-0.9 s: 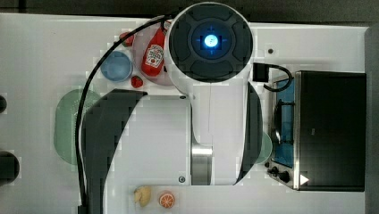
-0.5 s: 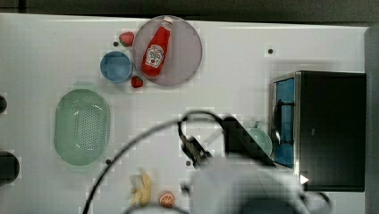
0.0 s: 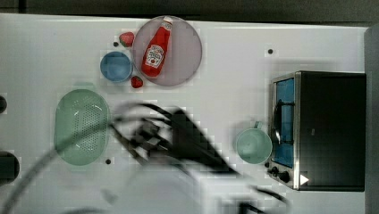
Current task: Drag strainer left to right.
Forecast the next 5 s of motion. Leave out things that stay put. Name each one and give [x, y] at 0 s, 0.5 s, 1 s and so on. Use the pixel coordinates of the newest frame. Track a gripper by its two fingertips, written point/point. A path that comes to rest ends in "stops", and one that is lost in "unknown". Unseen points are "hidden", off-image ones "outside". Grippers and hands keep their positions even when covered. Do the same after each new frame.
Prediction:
green oval strainer: [82, 127] [82, 127] [83, 127] [83, 127] [84, 127] [90, 127] [109, 121] [132, 121] [157, 122] [178, 124] [204, 128]
gripper: [188, 174]/[155, 135] [101, 159]/[82, 132] [76, 156]/[67, 128] [95, 143]/[93, 118] [104, 143]/[104, 119] [106, 139]/[106, 116] [124, 133]/[125, 109] [149, 132]/[152, 109] [166, 137]/[168, 114] [189, 138]/[191, 115] [217, 143]/[220, 119]

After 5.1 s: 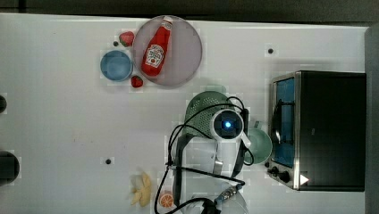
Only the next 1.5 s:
gripper: [221, 143]/[223, 120] [220, 142]/[218, 118] [202, 144]/[186, 118] [233, 161]/[204, 124]

